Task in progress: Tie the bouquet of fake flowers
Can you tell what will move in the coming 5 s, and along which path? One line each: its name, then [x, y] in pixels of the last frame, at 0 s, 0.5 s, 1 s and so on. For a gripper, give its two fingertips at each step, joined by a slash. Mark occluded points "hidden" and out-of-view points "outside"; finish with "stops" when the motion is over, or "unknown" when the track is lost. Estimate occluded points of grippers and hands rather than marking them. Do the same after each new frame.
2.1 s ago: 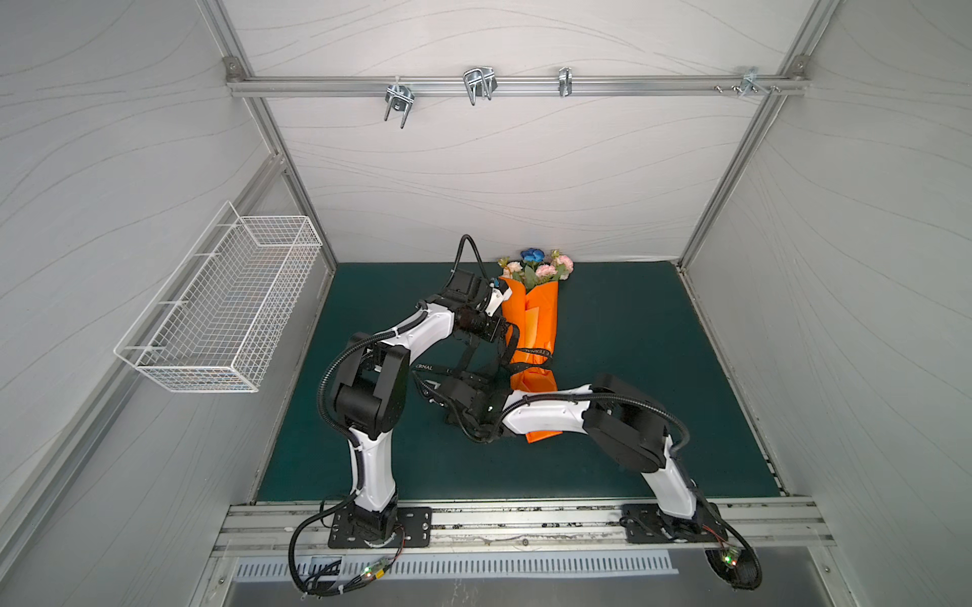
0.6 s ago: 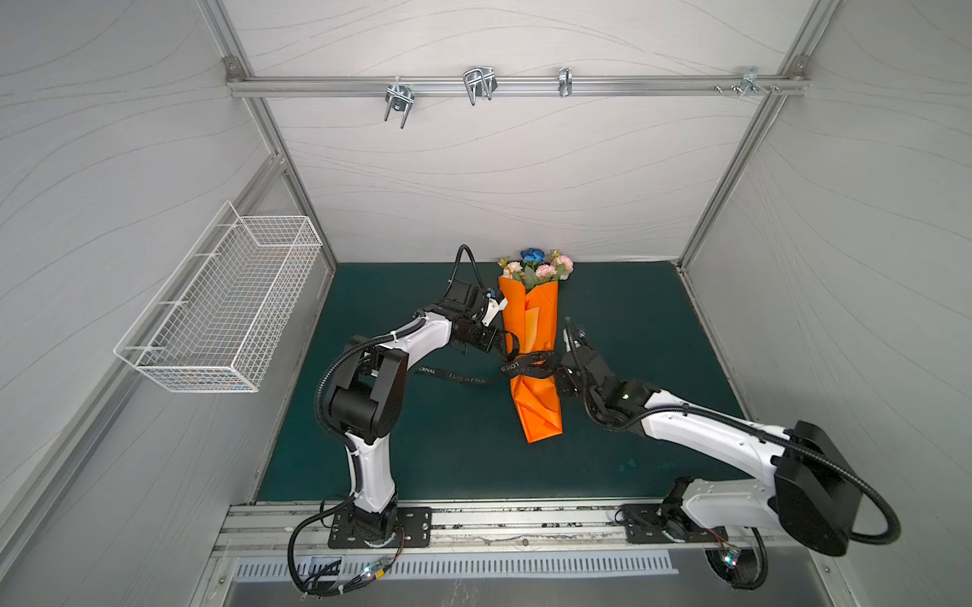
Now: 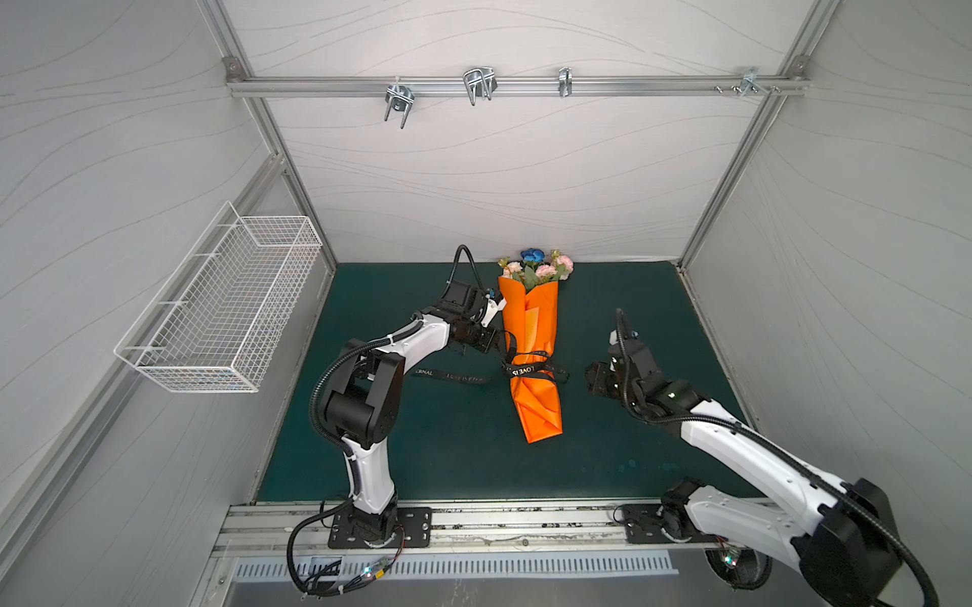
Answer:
black ribbon: [513, 367] [508, 367] [507, 367] [512, 367] [535, 370] [545, 373] [548, 378] [538, 375] [532, 375] [529, 375] [522, 375]
robot's left gripper: [499, 339]/[500, 340] [503, 344]/[503, 344] [503, 344]/[504, 344] [504, 347]/[504, 347] [492, 367]/[492, 367] [490, 360]/[490, 360] [490, 369]/[490, 369] [491, 389]/[491, 389] [482, 392]/[496, 391] [504, 345]/[520, 351] [512, 349]/[523, 358]
robot's right gripper: [585, 371]/[604, 375] [527, 371]/[546, 368] [523, 372]/[539, 368] [543, 365]/[546, 365] [615, 371]/[616, 372] [654, 382]/[655, 382] [652, 387]/[665, 394] [574, 386]/[585, 384] [561, 397]/[578, 392] [567, 393]/[579, 389] [567, 384]/[568, 383]

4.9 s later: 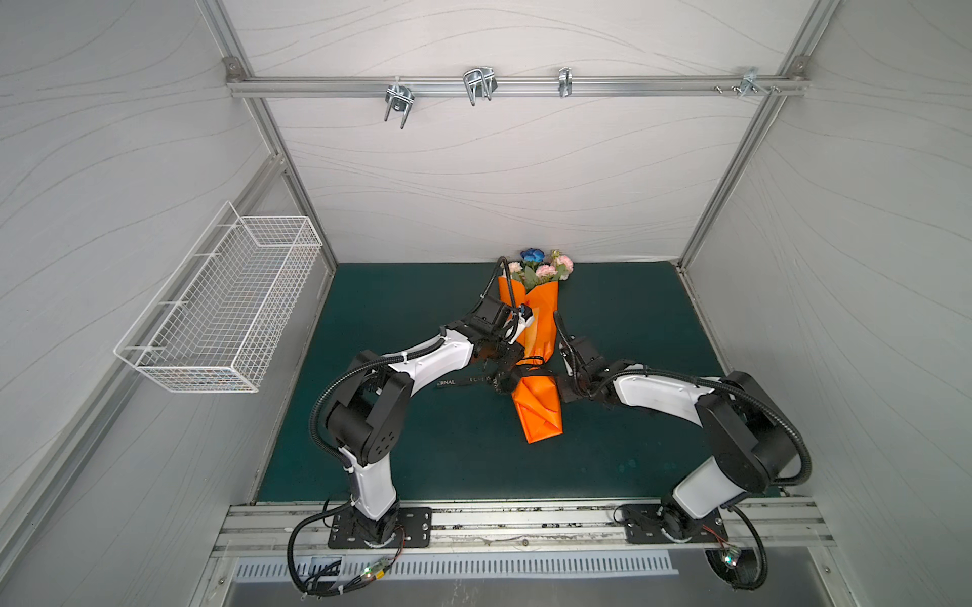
robot's right gripper: [567, 384]/[569, 384] [568, 380]/[569, 380] [555, 370]/[556, 370] [534, 374]/[535, 374] [528, 372]/[529, 372] [527, 366]/[528, 366] [529, 358]/[530, 358] [524, 359]/[525, 359] [527, 355]/[529, 355] [533, 364]/[540, 365] [521, 362]/[525, 362]

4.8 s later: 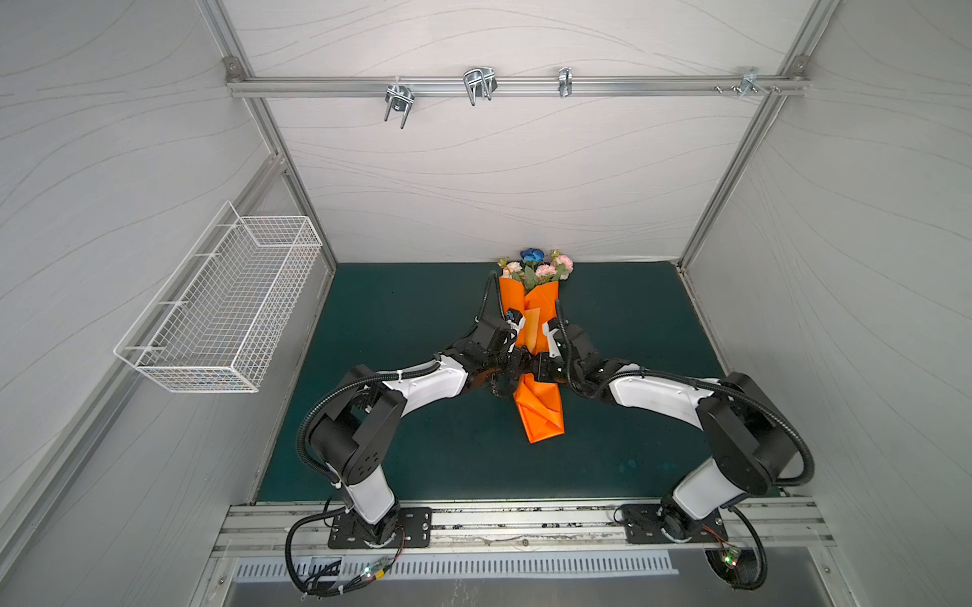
robot's right gripper: [526, 365]/[531, 365] [518, 362]/[525, 363] [519, 357]/[519, 357] [524, 359]/[531, 360] [536, 355]/[544, 356] [517, 346]/[527, 345] [514, 354]/[525, 352] [518, 352]/[518, 352] [518, 348]/[518, 348] [519, 344]/[520, 343] [523, 337]/[526, 336]

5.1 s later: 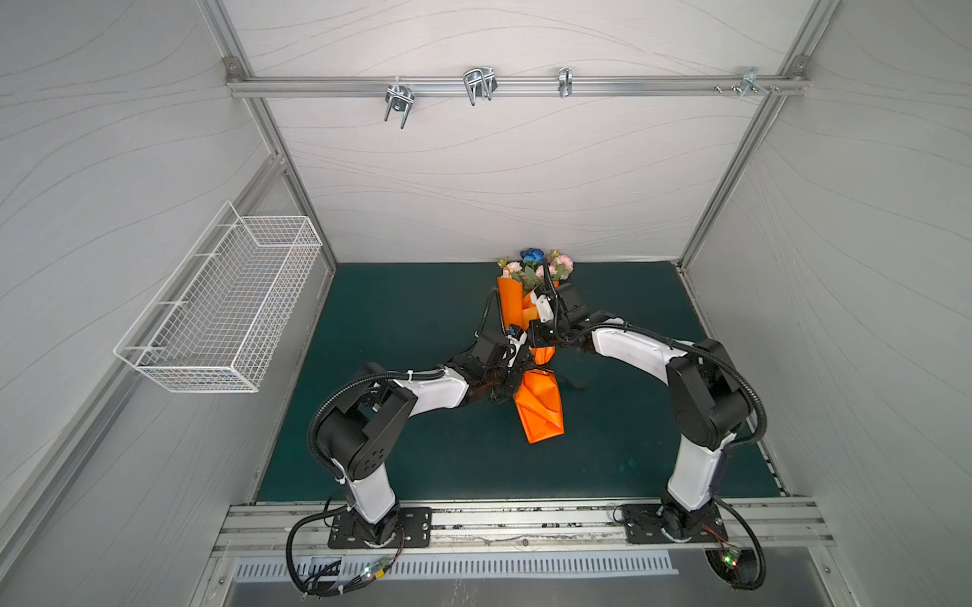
robot's left gripper: [524, 369]/[524, 369] [518, 367]/[527, 372] [487, 366]/[502, 372] [499, 393]/[507, 397] [502, 393]/[512, 401] [503, 398]/[509, 403] [505, 394]/[505, 394] [489, 378]/[490, 378] [489, 392]/[489, 392] [488, 397]/[489, 397] [479, 396]/[479, 396]
robot's right gripper: [524, 335]/[527, 334] [530, 338]/[531, 338] [532, 341]/[533, 341] [533, 342]/[534, 342] [532, 343]/[533, 343] [532, 343]/[532, 343] [532, 340]/[533, 340] [543, 335]/[544, 335] [552, 345]/[553, 345] [566, 343]/[567, 343] [570, 344]/[571, 344]

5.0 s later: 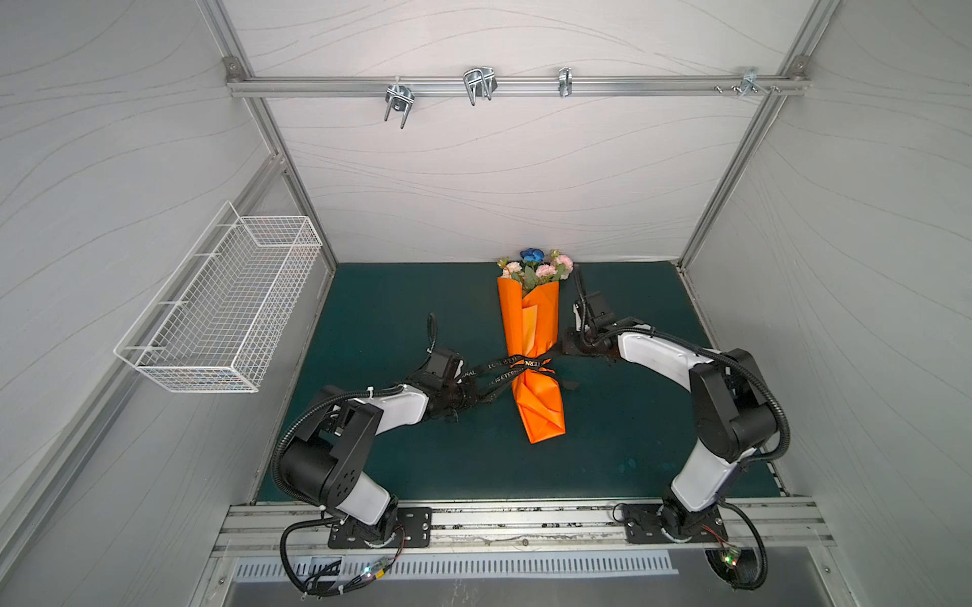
robot's left gripper: [479, 396]/[479, 396] [477, 397]/[479, 396] [482, 351]/[495, 355] [485, 361]/[495, 371] [494, 359]/[502, 371] [487, 362]/[488, 362] [465, 363]/[465, 364] [453, 363]/[460, 369] [479, 343]/[490, 353] [509, 377]/[517, 390] [507, 370]/[513, 378]

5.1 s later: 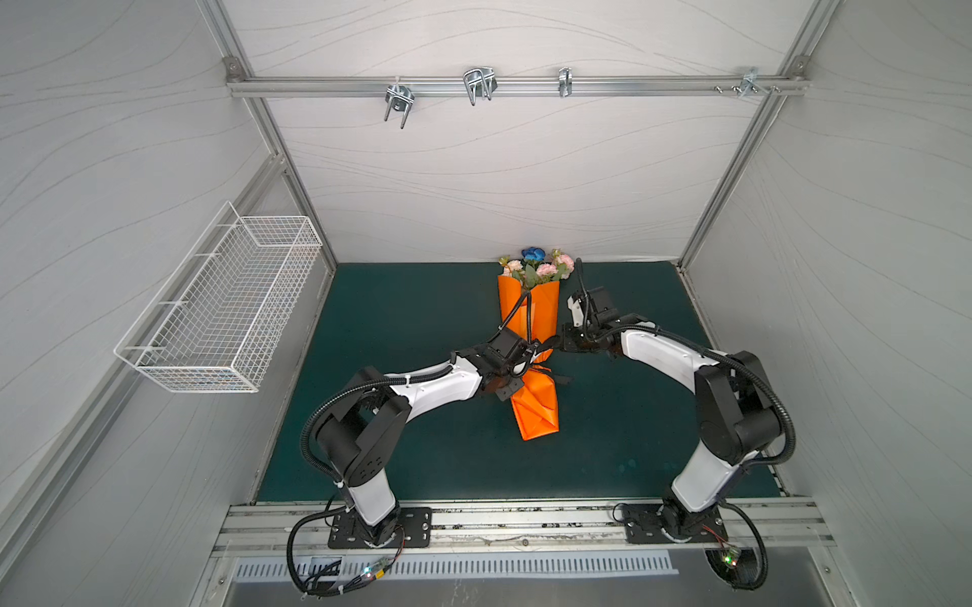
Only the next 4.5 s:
robot's left gripper: [506, 369]/[511, 377] [504, 365]/[511, 373] [509, 371]/[510, 371] [503, 373]/[503, 373] [489, 388]/[489, 388] [485, 387]/[485, 387] [491, 390]/[492, 390] stops
robot's right gripper: [561, 341]/[561, 341] [560, 342]/[561, 342] [560, 343]/[561, 343] [565, 344]/[566, 344] [570, 346]/[571, 346] [569, 347]/[574, 348] [571, 359]/[590, 368] [566, 372]/[577, 386] [564, 381]/[573, 394] [568, 391]/[569, 391]

